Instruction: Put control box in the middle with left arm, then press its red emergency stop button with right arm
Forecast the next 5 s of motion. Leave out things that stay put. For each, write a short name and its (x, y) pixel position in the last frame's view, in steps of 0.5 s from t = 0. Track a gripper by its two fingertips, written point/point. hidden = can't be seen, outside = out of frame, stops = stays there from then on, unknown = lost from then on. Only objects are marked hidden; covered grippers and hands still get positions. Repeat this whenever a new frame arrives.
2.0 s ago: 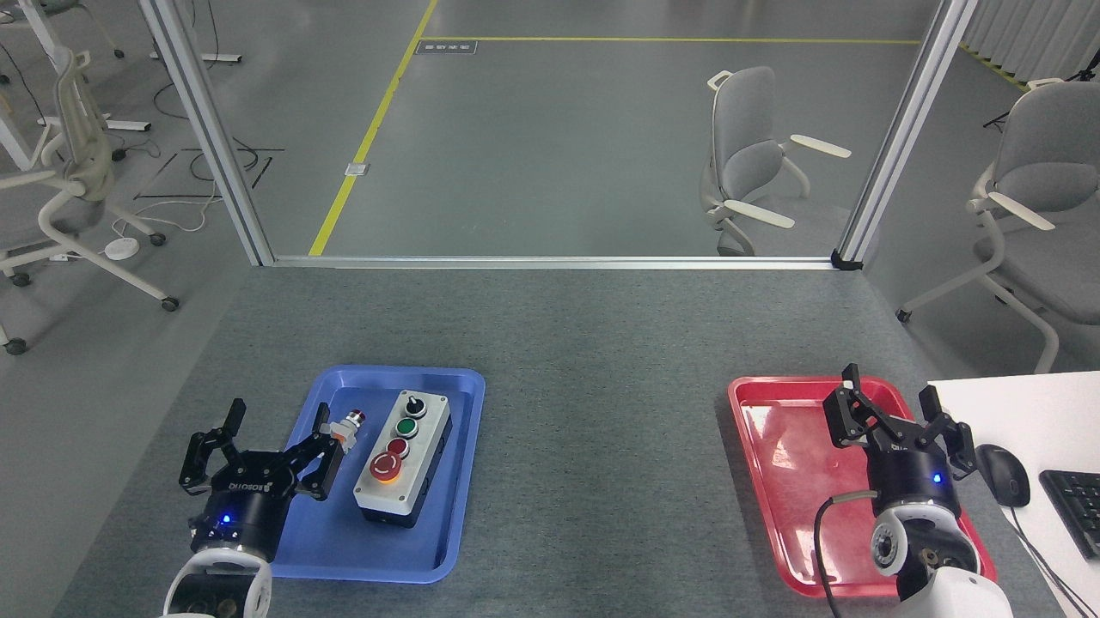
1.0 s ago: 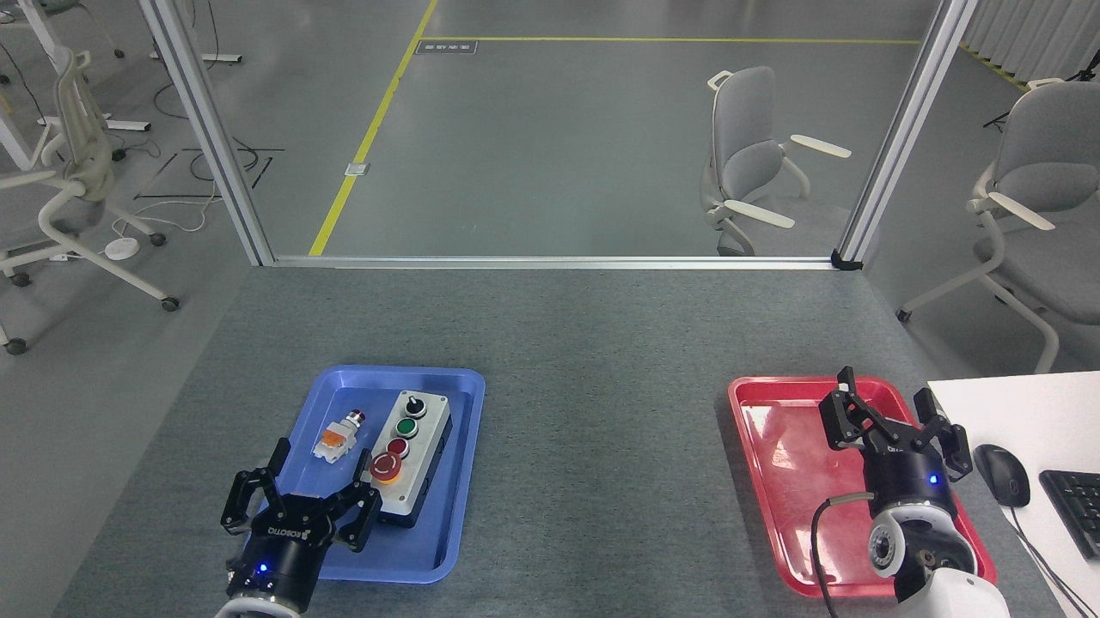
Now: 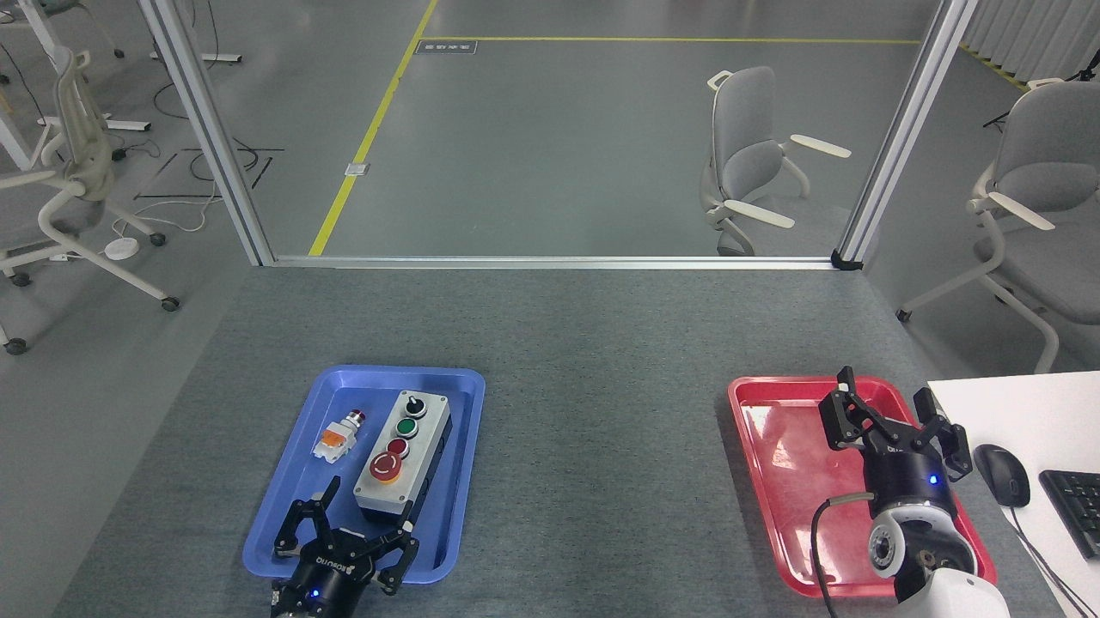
grey control box with buttons: (404, 457) (404, 457) (412, 453) (417, 445) (405, 435) (407, 447) (412, 464) (437, 463) (436, 450) (421, 433) (407, 411)
blue plastic tray: (368, 470) (368, 470) (368, 470) (368, 470) (368, 470) (368, 470) (374, 470) (392, 467) stops
small white and orange switch: (339, 436) (339, 436) (339, 436) (339, 436) (339, 436) (339, 436) (345, 433) (366, 424) (366, 424) hidden hidden
robot's left gripper: (339, 478)/(404, 498) (353, 480)/(416, 500) (372, 471)/(433, 487) (412, 461)/(412, 461) (393, 423)/(393, 423) (396, 445)/(396, 445) (398, 486)/(398, 486) (426, 487)/(426, 487) (425, 462)/(425, 462) (404, 410)/(404, 410) (382, 371)/(382, 371)

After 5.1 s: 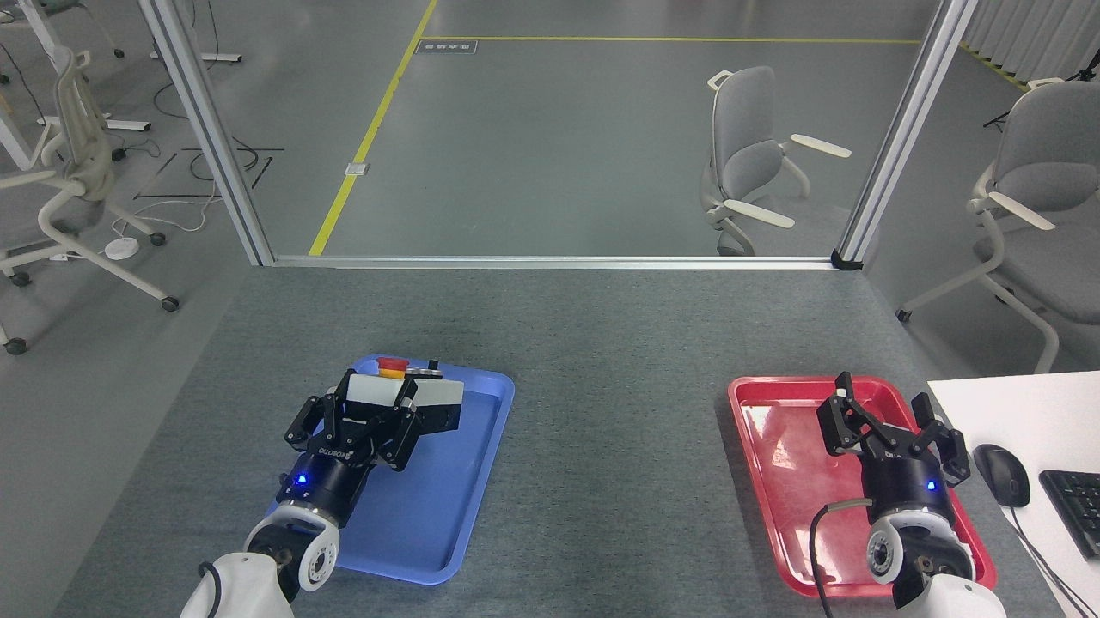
grey control box with buttons: (406, 407) (395, 381) (485, 432) (547, 490) (560, 523) (560, 548) (586, 566) (624, 555) (651, 526) (638, 505) (632, 501)
robot's left gripper: (382, 368)/(382, 368) (360, 346)/(360, 346) (449, 396)/(449, 396) (567, 465)/(567, 465) (563, 498)/(563, 498) (532, 532)/(532, 532) (557, 593)/(557, 593) (614, 568)/(614, 568) (637, 530)/(637, 530) (594, 488)/(647, 537) (542, 513)/(602, 564)
robot's right gripper: (914, 395)/(844, 378) (914, 395)/(844, 377) (914, 395)/(844, 377) (913, 395)/(843, 378) (914, 397)/(844, 380) (913, 398)/(843, 381) (911, 400)/(842, 383) (908, 400)/(839, 383) (899, 395)/(830, 381) (900, 395)/(831, 381) (890, 389)/(828, 380)

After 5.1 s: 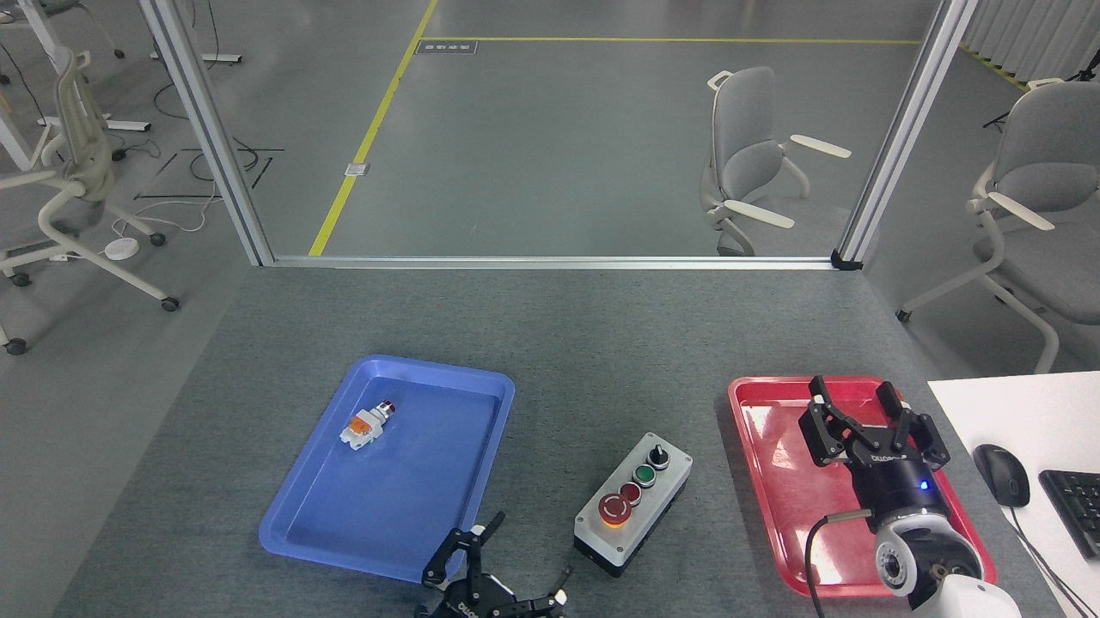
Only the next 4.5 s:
robot's left gripper: (503, 514)/(566, 560) (310, 451)/(383, 463) (242, 414)/(317, 412) (229, 398)/(304, 394) (213, 397)/(290, 391) (214, 399)/(289, 393) (271, 429)/(341, 418) (288, 443)/(356, 430) stops
robot's right gripper: (861, 379)/(823, 378) (750, 386)/(750, 386) (616, 410)/(616, 410) (629, 463)/(629, 463) (614, 482)/(614, 482) (599, 496)/(599, 496) (611, 498)/(596, 515) (781, 364)/(743, 373) (857, 391)/(795, 396) (892, 445)/(818, 433)

